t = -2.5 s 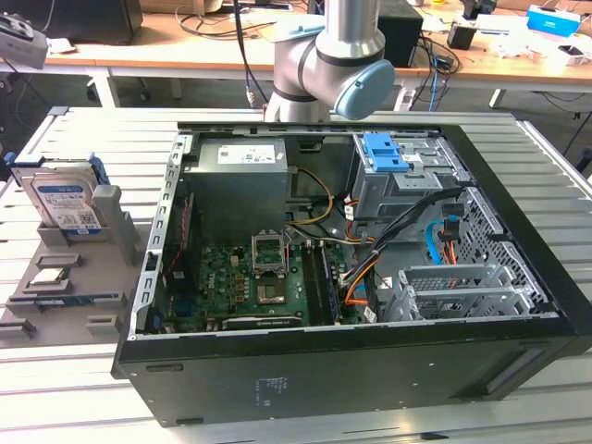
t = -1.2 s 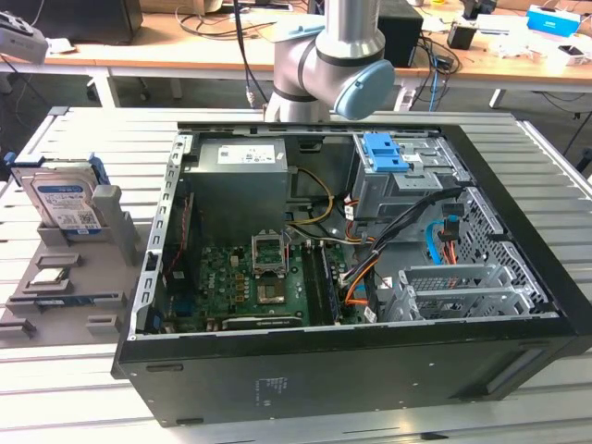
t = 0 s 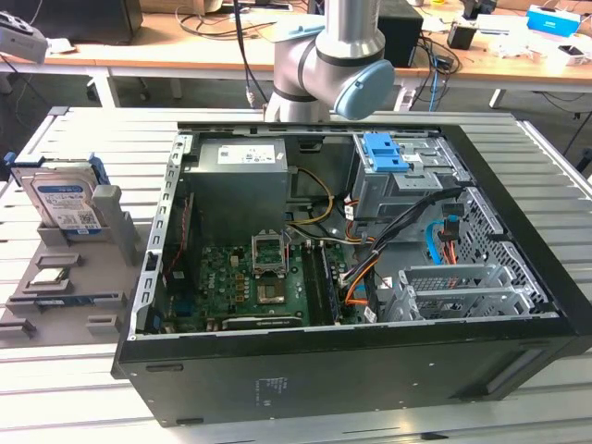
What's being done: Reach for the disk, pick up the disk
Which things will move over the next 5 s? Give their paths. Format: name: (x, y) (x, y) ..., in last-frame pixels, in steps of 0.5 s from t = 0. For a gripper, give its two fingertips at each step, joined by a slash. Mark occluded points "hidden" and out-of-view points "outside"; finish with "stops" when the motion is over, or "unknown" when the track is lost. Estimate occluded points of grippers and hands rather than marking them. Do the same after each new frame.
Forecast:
gripper: outside outside outside outside outside (3, 168)/outside (5, 166)/outside (11, 157)/outside (20, 145)/(1, 167) (22, 144)/(4, 165) (25, 147)/(7, 169)

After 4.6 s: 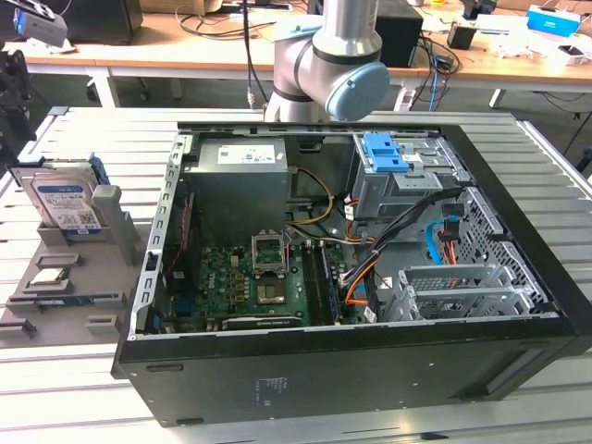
gripper: (22, 144)/(4, 166) (26, 149)/(9, 170) (35, 156)/(19, 177) (41, 161)/(26, 182) (47, 167)/(33, 188) (51, 175)/(39, 197) (52, 177)/(41, 198) (50, 182)/(44, 195) stops

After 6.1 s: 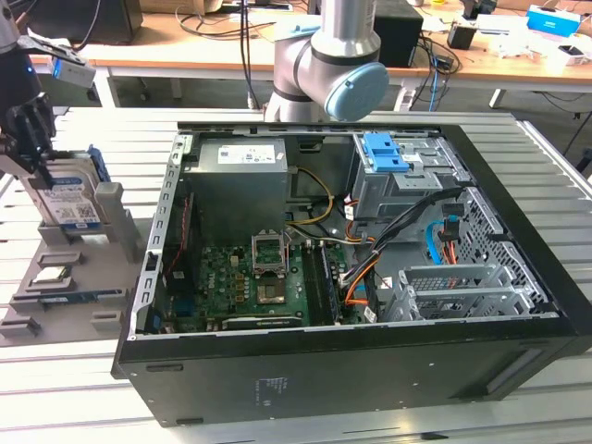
hard disk in blue caddy: (65, 191) (63, 187) (62, 182) (60, 178) (58, 173) (56, 168) (54, 163) (52, 158) (50, 154) (49, 149) (47, 145)
gripper: (47, 177)/(40, 190) (45, 173)/(37, 186) (42, 168)/(34, 181) (39, 164)/(31, 176) (37, 159)/(29, 172) (34, 154)/(26, 167) (30, 147)/(22, 160) (27, 142)/(19, 155) (24, 136)/(15, 148) (21, 131)/(12, 143) (17, 124)/(8, 136)

